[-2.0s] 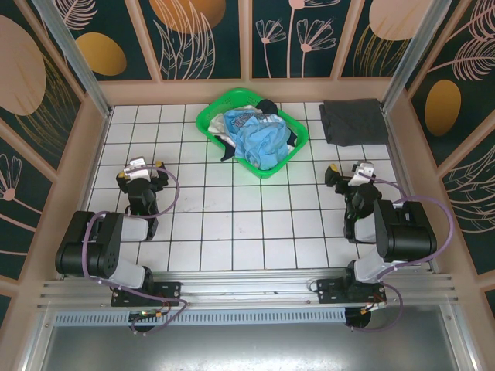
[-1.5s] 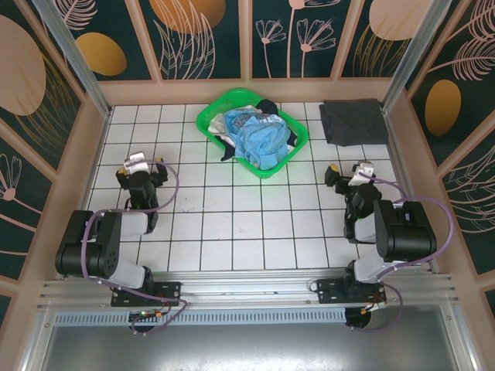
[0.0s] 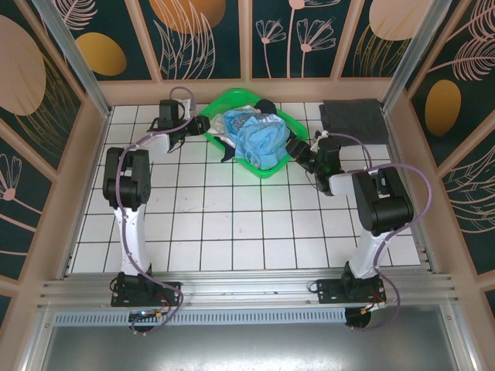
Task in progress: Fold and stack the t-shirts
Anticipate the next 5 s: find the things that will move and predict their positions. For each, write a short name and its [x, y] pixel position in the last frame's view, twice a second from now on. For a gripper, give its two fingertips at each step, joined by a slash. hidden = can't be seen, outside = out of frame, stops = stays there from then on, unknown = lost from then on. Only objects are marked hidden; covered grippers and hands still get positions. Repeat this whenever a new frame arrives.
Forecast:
green plastic basket: [252, 133] [236, 136] [228, 137] [224, 137] [204, 136] [157, 131] [131, 126] stops
light blue t-shirt: [258, 138] [244, 139] [236, 139] [232, 137] [212, 135] [164, 126] [139, 121] stops
white t-shirt: [244, 131] [226, 136] [218, 137] [214, 137] [194, 136] [148, 132] [123, 128] stops
dark navy t-shirt: [256, 132] [239, 135] [232, 135] [228, 134] [209, 133] [161, 128] [135, 124] stops
robot's left gripper: [198, 123]/[207, 122] [166, 145]/[187, 140] [240, 133]/[260, 136] [269, 153]/[284, 158] [260, 157]/[264, 158] [196, 139]/[199, 140] [177, 128]/[184, 129] [159, 106]/[182, 105] [187, 125]/[196, 124] [179, 126]/[194, 126] [178, 125]/[188, 125]
robot's right gripper: [288, 144]/[295, 150] [271, 134]/[279, 140] [318, 142]/[333, 154] [335, 162]/[348, 175] [334, 162]/[347, 175] [339, 163]/[353, 177] [341, 164]/[355, 178] [339, 162]/[354, 175] [334, 162]/[349, 175] [331, 162]/[346, 175] [330, 163]/[346, 174]

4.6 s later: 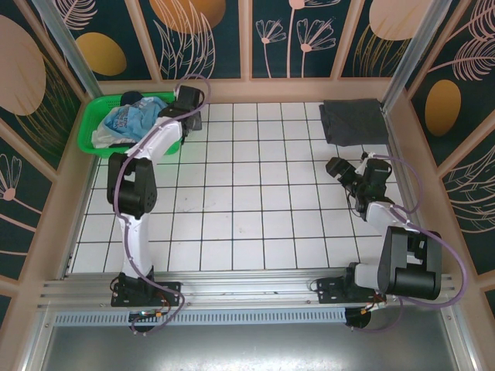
green plastic basket: [130, 125] [130, 125] [145, 139] [158, 150] [159, 149] [162, 148] [159, 147] [159, 147] [150, 142] [140, 138] [131, 133]
light blue t-shirt: [138, 120] [138, 120] [153, 139] [166, 153] [168, 154] [170, 154] [162, 152] [155, 152] [145, 146] [134, 140] [123, 133]
white t-shirt: [122, 128] [122, 128] [137, 140] [149, 148] [151, 148] [155, 146] [155, 143] [156, 144] [147, 140] [138, 136] [128, 131]
dark navy t-shirt: [134, 123] [134, 123] [151, 138] [165, 148] [166, 148] [169, 148] [164, 149] [158, 152] [150, 148] [141, 143] [131, 137]
robot's left gripper: [178, 122]/[192, 121] [179, 126]/[186, 126] [195, 158]/[198, 158] [179, 160]/[206, 165] [140, 185]/[161, 169] [147, 177]/[155, 171] [117, 154]/[140, 140] [171, 140]/[190, 134] [192, 148]/[206, 144] [197, 150]/[199, 150] [162, 147]/[164, 148]
robot's right gripper: [331, 162]/[346, 174] [330, 162]/[345, 174] [303, 148]/[321, 155] [228, 139]/[243, 137] [210, 139]/[219, 137] [214, 146]/[219, 146] [196, 172]/[209, 170] [257, 161]/[274, 164] [279, 163]/[296, 167] [281, 164]/[298, 168] [284, 162]/[301, 166]

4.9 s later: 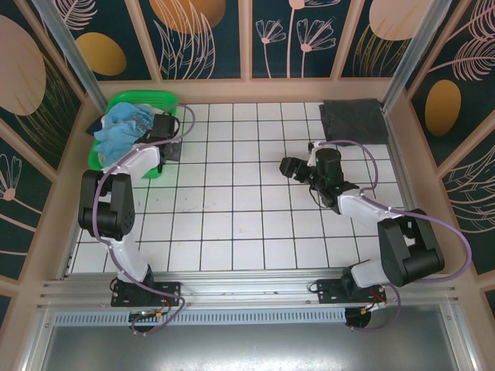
green plastic basket: [132, 134] [123, 128] [118, 126] stops
light blue t-shirt: [125, 134] [113, 128] [107, 125] [109, 123] [116, 119] [122, 115] [174, 86] [220, 149] [227, 166] [226, 165] [241, 136]
white t-shirt: [130, 132] [120, 128] [115, 127] stops
dark navy t-shirt: [133, 138] [124, 133] stops
robot's left gripper: [165, 149]/[167, 149] [149, 142]/[150, 142] [132, 137]/[155, 137] [116, 122]/[141, 114] [128, 130]/[131, 129] [111, 104]/[112, 103] [148, 38]/[148, 38] [195, 144]/[217, 138] [191, 167]/[213, 163] [223, 157]/[224, 157] [193, 88]/[194, 88]
robot's right gripper: [283, 162]/[300, 166] [287, 160]/[304, 165] [289, 159]/[306, 163] [288, 157]/[304, 161] [290, 157]/[307, 161] [290, 157]/[307, 161] [288, 153]/[302, 155] [266, 170]/[282, 171] [256, 174]/[273, 174] [270, 175]/[274, 175] [324, 116]/[324, 116]

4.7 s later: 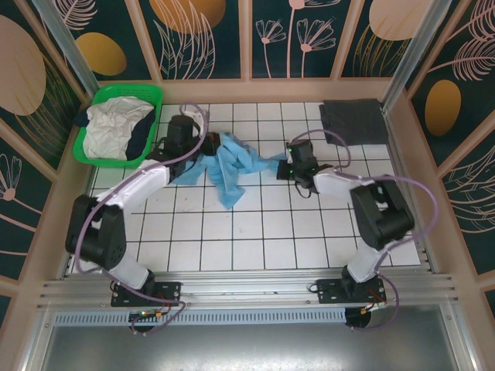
light blue t-shirt: [225, 165] [252, 117] [250, 148] [248, 178] [249, 187] [245, 188] [241, 189] [239, 189] [247, 179] [256, 171] [258, 170]
robot's left gripper: [217, 137]/[218, 137] [191, 65]/[192, 65] [180, 173]/[199, 171] [199, 154]/[216, 152] [221, 172]/[221, 172] [248, 192]/[248, 192] [233, 159]/[251, 161] [194, 156]/[211, 154] [195, 164]/[197, 163] [193, 180]/[193, 180] [191, 176]/[203, 172]
robot's right gripper: [282, 167]/[282, 167] [350, 89]/[351, 89] [315, 189]/[315, 189] [305, 175]/[310, 176] [292, 180]/[306, 184] [247, 146]/[254, 147] [294, 149]/[307, 154] [263, 202]/[278, 202] [293, 180]/[293, 180] [316, 127]/[322, 129] [263, 209]/[278, 206]

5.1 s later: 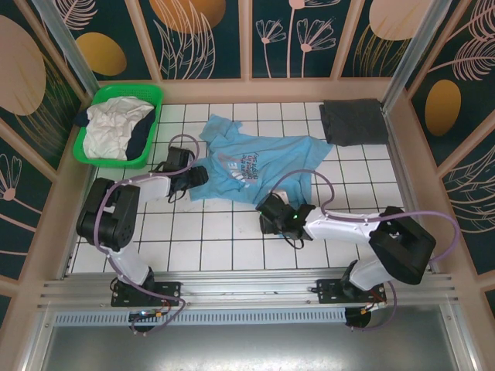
light blue t-shirt: [258, 170] [258, 170] [256, 169] [255, 168] [244, 155] [243, 148] [241, 113] [229, 109] [253, 169] [254, 172] [249, 171]
robot's left gripper: [190, 179]/[203, 175] [192, 178]/[192, 178] [180, 180]/[194, 175] [184, 176]/[190, 174] [179, 136]/[179, 136] [130, 86]/[131, 86] [146, 8]/[146, 8] [123, 91]/[123, 91] [164, 188]/[174, 184] [184, 167]/[198, 160] [184, 173]/[196, 167]
robot's right gripper: [267, 221]/[281, 219] [280, 230]/[286, 230] [308, 204]/[309, 204] [313, 200]/[314, 200] [319, 156]/[319, 156] [335, 119]/[336, 119] [334, 56]/[334, 56] [340, 103]/[340, 103] [319, 198]/[324, 200] [295, 173]/[311, 176] [292, 184]/[308, 187]

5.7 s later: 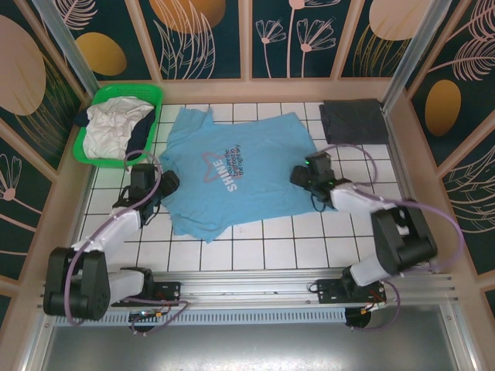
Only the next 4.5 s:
robot's left gripper: [158, 186]/[172, 177] [165, 221]/[176, 213] [171, 222]/[174, 220] [169, 221]/[174, 218] [168, 219]/[176, 215] [169, 213]/[175, 210] [176, 217]/[183, 213] [179, 217]/[181, 216] [174, 200]/[175, 199] [172, 199]/[175, 198]
robot's right gripper: [297, 174]/[316, 181] [331, 202]/[347, 215] [334, 204]/[346, 214] [333, 203]/[345, 213] [333, 203]/[345, 213] [333, 202]/[345, 212] [330, 200]/[341, 210] [328, 201]/[338, 209] [329, 202]/[339, 210] [329, 204]/[329, 204]

